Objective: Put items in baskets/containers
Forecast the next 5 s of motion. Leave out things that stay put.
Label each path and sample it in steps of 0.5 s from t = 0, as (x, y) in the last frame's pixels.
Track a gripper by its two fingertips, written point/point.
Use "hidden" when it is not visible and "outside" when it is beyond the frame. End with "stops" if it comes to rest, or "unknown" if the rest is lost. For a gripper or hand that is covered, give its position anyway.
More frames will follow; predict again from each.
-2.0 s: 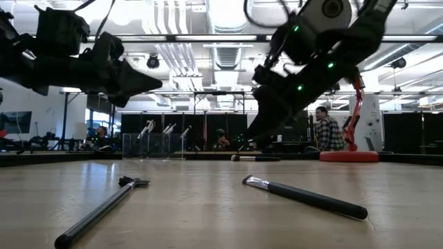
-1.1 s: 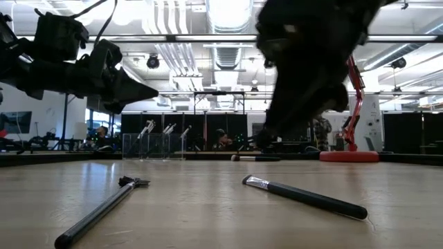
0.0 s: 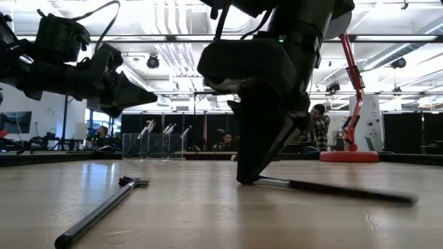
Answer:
angled makeup brush with black handle: (330, 190) (293, 137) (251, 82) (208, 27) (205, 20) (204, 25) (202, 42) (197, 79) (186, 112) (178, 136) (177, 141)
robot's left gripper: (155, 99)/(155, 99) (155, 99)/(155, 99) (159, 68)/(159, 68) (189, 33)/(185, 24) (208, 13)/(204, 2) (210, 9)/(210, 8) (205, 31)/(204, 30) (197, 79)/(198, 79) (181, 97)/(181, 96) (183, 123)/(184, 123) (179, 121)/(182, 121)
robot's right gripper: (249, 187)/(251, 187) (244, 144)/(244, 144) (204, 29)/(204, 29) outside outside outside outside (241, 7)/(242, 13) (270, 43)/(270, 43) (269, 37)/(269, 37) (269, 37)/(269, 37)

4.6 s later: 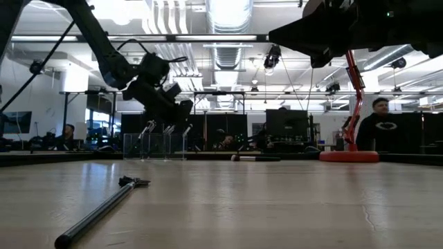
round fluffy makeup brush: (255, 158) (255, 158) (255, 158) (255, 158) (255, 158) (256, 158) (257, 159) (268, 159) (267, 138) (252, 76) (229, 56)
robot's left gripper: (183, 125)/(184, 125) (178, 118)/(182, 118) (177, 101)/(177, 101) (167, 95)/(167, 95) (166, 99)/(166, 99) (165, 100)/(165, 100) (165, 101)/(165, 101) (165, 101)/(165, 101) (167, 93)/(167, 93) (183, 67)/(183, 62) (201, 35)/(200, 28)
robot's right gripper: (269, 37)/(269, 37) (269, 37)/(269, 37) (267, 67)/(267, 67) (248, 126)/(248, 126) (250, 145)/(253, 144) (247, 155)/(254, 153) (248, 161)/(253, 160) (262, 162)/(263, 162) (268, 141)/(270, 141) (245, 73)/(246, 75) (220, 36)/(220, 39)

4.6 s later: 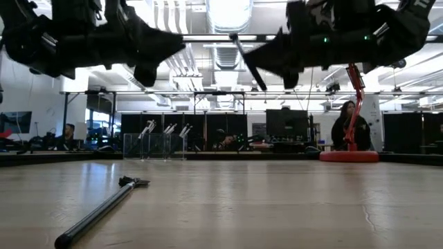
round fluffy makeup brush: (248, 62) (224, 54) (210, 49) (207, 59) (188, 86) (185, 105) (182, 124) (179, 139) stops
robot's left gripper: (184, 49)/(183, 43) (206, 34)/(205, 27) (209, 25)/(207, 19) (207, 37)/(207, 34) (191, 70)/(193, 69) (182, 93)/(184, 93) (186, 112)/(188, 112) (179, 112)/(185, 112) (167, 94)/(167, 94) (122, 121)/(122, 121) (129, 153)/(123, 150)
robot's right gripper: (243, 59)/(243, 62) (212, 36)/(213, 39) (203, 40)/(204, 43) (208, 69)/(213, 75) (235, 91)/(237, 92) (242, 93)/(242, 94) (242, 93)/(242, 93) (242, 93)/(242, 94) (243, 95)/(243, 95) (243, 96)/(243, 96) (245, 99)/(245, 99)

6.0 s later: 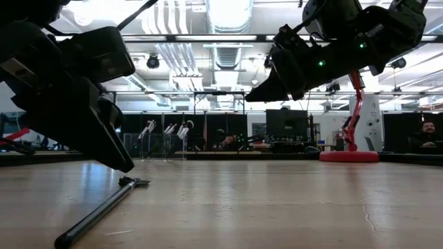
eyebrow comb brush: (102, 210) (102, 212) (102, 214) (105, 215) (111, 215) (117, 215) (119, 215) (126, 216) (145, 218) (191, 198) (203, 184)
robot's left gripper: (124, 163)/(116, 160) (130, 180)/(123, 180) (135, 162)/(129, 160) (140, 161)/(133, 159) (139, 176)/(132, 176) (147, 181)/(141, 183) (148, 158)/(148, 158) (154, 148)/(146, 148) (156, 180)/(130, 191) (186, 195)/(184, 197) (168, 175)/(164, 177)

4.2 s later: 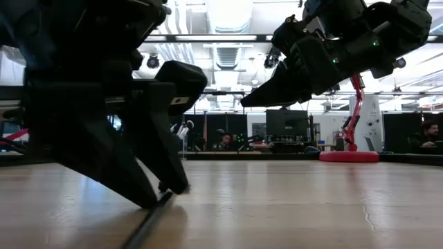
eyebrow comb brush: (151, 219) (211, 187) (196, 184) (183, 182) (176, 181) (181, 175) (186, 171) (190, 168) (191, 128) (181, 57) hidden
robot's left gripper: (169, 190)/(144, 203) (192, 181)/(191, 182) (158, 172)/(152, 176) (132, 170)/(124, 175) (122, 188)/(122, 189) (135, 171)/(135, 171) (141, 166)/(141, 166) (141, 165)/(141, 165) (151, 69)/(149, 66) (142, 11)/(138, 2) outside
robot's right gripper: (241, 104)/(241, 104) (242, 105)/(242, 105) (243, 106)/(243, 106) (243, 107)/(243, 107) (241, 104)/(241, 104) (243, 119)/(241, 123) (241, 177)/(241, 177) (234, 179)/(234, 179) (239, 158)/(239, 158) (221, 47)/(221, 47) (200, 9)/(200, 9)

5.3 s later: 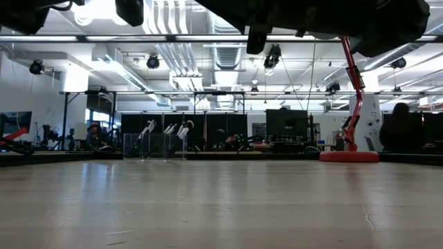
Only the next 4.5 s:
eyebrow comb brush: hidden hidden hidden (177, 86) (180, 104) (183, 123) (181, 132) (177, 139) stops
robot's left gripper: outside outside outside (179, 73)/(179, 73) (180, 110)/(180, 110) (178, 113)/(181, 112) (168, 87)/(172, 87) (159, 86)/(159, 86) (160, 87)/(160, 87) (156, 78)/(156, 78)
robot's right gripper: outside outside (211, 53)/(217, 57) (232, 80)/(232, 80) (232, 80)/(233, 80) (232, 80)/(232, 80) (232, 82)/(232, 82) (227, 96)/(227, 96) (266, 76)/(266, 76) (317, 66)/(317, 66)

